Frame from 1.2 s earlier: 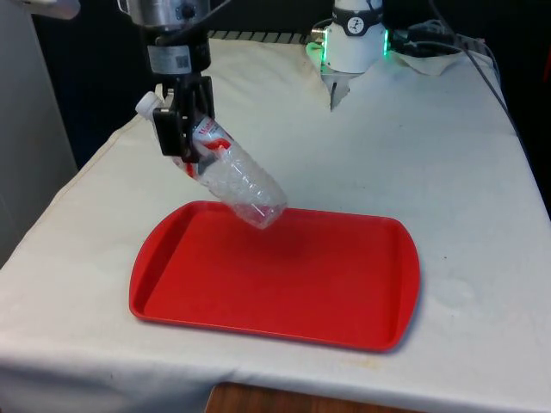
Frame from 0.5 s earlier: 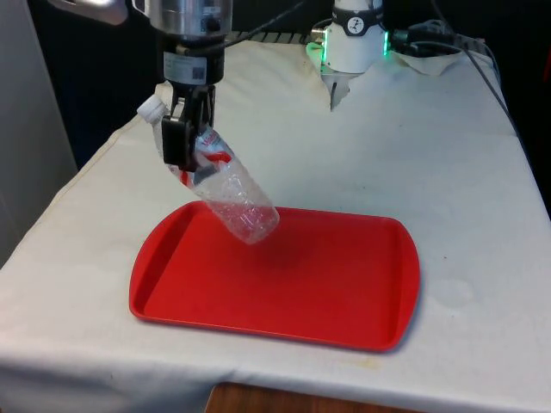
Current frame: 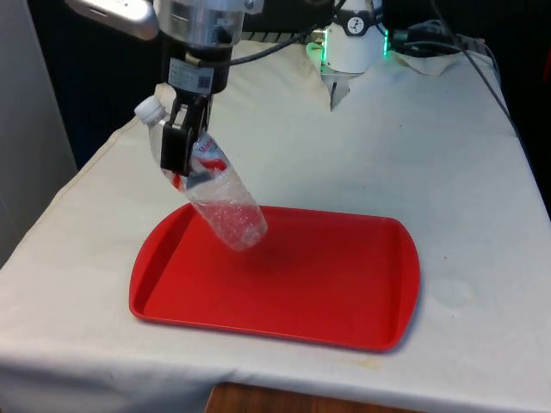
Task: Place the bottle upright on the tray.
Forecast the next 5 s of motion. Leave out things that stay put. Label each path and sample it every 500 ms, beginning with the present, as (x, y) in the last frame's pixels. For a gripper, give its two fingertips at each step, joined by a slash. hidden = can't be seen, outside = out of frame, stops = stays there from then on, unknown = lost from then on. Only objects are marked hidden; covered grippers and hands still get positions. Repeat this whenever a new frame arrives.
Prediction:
clear plastic water bottle: (206, 176) (189, 178) (181, 179) (196, 183) (207, 189) (216, 194) (216, 189) (223, 194) (230, 211) stops
black robot gripper: (177, 172)/(188, 156) (161, 174)/(173, 158) (156, 177)/(168, 161) (173, 183)/(183, 166) (189, 190)/(195, 172) (201, 195)/(205, 177) (203, 191)/(206, 173) (212, 194)/(212, 176) (218, 209)/(217, 190) (216, 211)/(216, 191) (213, 212)/(216, 189)

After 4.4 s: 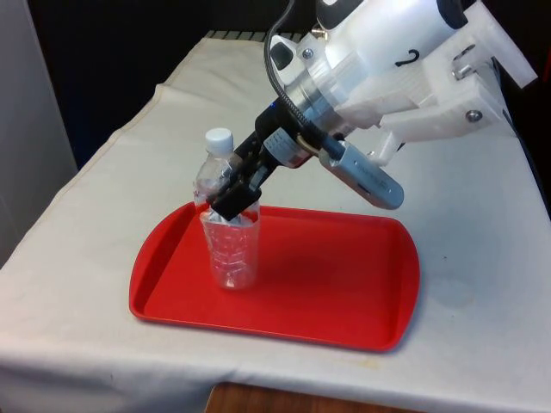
black robot gripper: (217, 211)/(216, 191) (214, 212)/(216, 190) (210, 213)/(216, 188) (212, 214)/(219, 185) (217, 214)/(224, 181) (225, 211)/(230, 177) (237, 197)/(238, 167) (243, 176)/(242, 150) (241, 152)/(241, 128) (239, 128)/(240, 107) (231, 91)/(233, 74)

